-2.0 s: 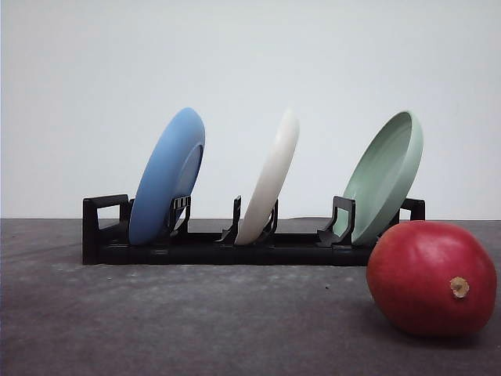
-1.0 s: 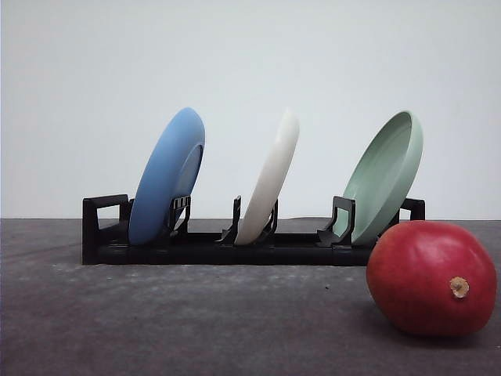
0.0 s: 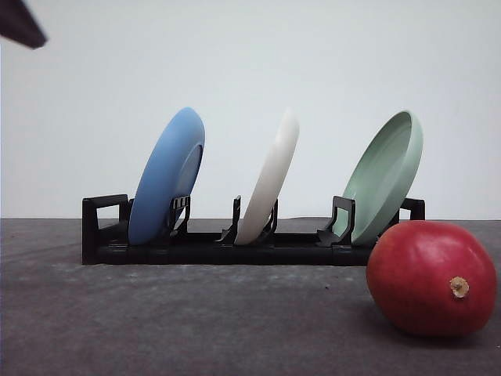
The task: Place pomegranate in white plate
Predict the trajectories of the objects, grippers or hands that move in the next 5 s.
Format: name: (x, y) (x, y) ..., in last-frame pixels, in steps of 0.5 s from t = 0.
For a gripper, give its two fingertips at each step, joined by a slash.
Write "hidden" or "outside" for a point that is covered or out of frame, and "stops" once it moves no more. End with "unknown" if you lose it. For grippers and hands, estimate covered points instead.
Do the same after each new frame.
white plate: (268, 177) (268, 177) (268, 177) (268, 177) (268, 177) (268, 165) (268, 154) (268, 130) (268, 99) (254, 59) (219, 51)
left gripper: (35, 45)/(44, 41) (95, 37)/(118, 23) (150, 30)/(186, 6) (245, 89)/(290, 77) (272, 147)/(321, 147) (278, 131)/(312, 131) (284, 115)/(303, 115) (287, 86)/(301, 86) (287, 48)/(302, 48) (284, 23)/(302, 24) outside

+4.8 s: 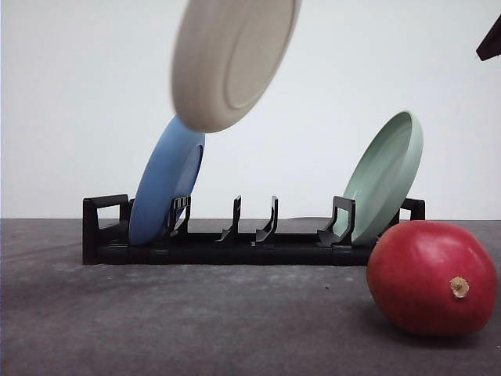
white plate: (236, 31) (192, 80) (203, 208) (209, 293) (206, 310) stops
left gripper: outside (216, 53)/(237, 60) (211, 210)/(228, 229) (206, 320)/(220, 348) (194, 341)/(216, 372) (189, 302)/(236, 326) (111, 143)/(158, 136) (18, 84)/(58, 73) (0, 81)/(14, 71) (0, 81)/(8, 72) (0, 81)/(8, 71)
right gripper: (478, 53)/(483, 59) (478, 53)/(483, 59) (478, 53)/(483, 59) (478, 53)/(483, 59) (478, 53)/(483, 59) (478, 53)/(483, 59) (478, 53)/(483, 59) (478, 53)/(483, 59) (481, 66)/(487, 71) (438, 141)/(490, 160) (384, 211)/(473, 235)

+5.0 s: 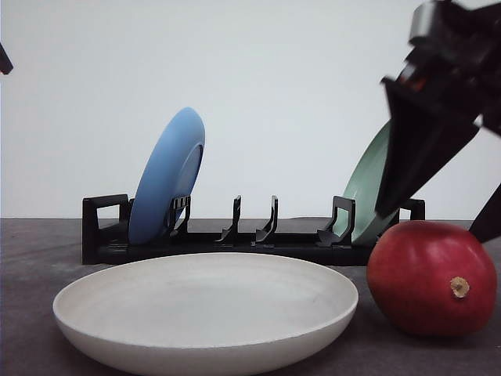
red pomegranate: (431, 278) (432, 280) (434, 281) (439, 278) (404, 217) (340, 214) (288, 227) (275, 271) (275, 270) (273, 267) (273, 266)
right gripper: (380, 214)/(470, 237) (379, 282)/(479, 284) (382, 291)/(482, 290) (388, 289)/(482, 287) (355, 226)/(452, 229) (293, 224)/(388, 225) (242, 240)/(336, 237) (228, 287)/(323, 276) (228, 287)/(323, 276) (224, 286)/(323, 277) (268, 224)/(359, 225)

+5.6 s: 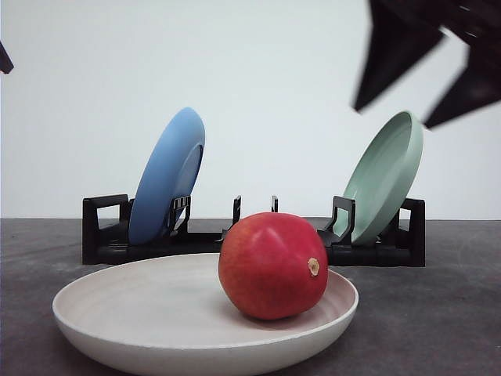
right gripper: (357, 108)/(427, 126) (445, 162)/(496, 180) (471, 162)/(499, 173) (483, 161)/(494, 165) (484, 161)/(493, 164) (483, 161)/(493, 164) (484, 161)/(493, 164) outside outside outside outside

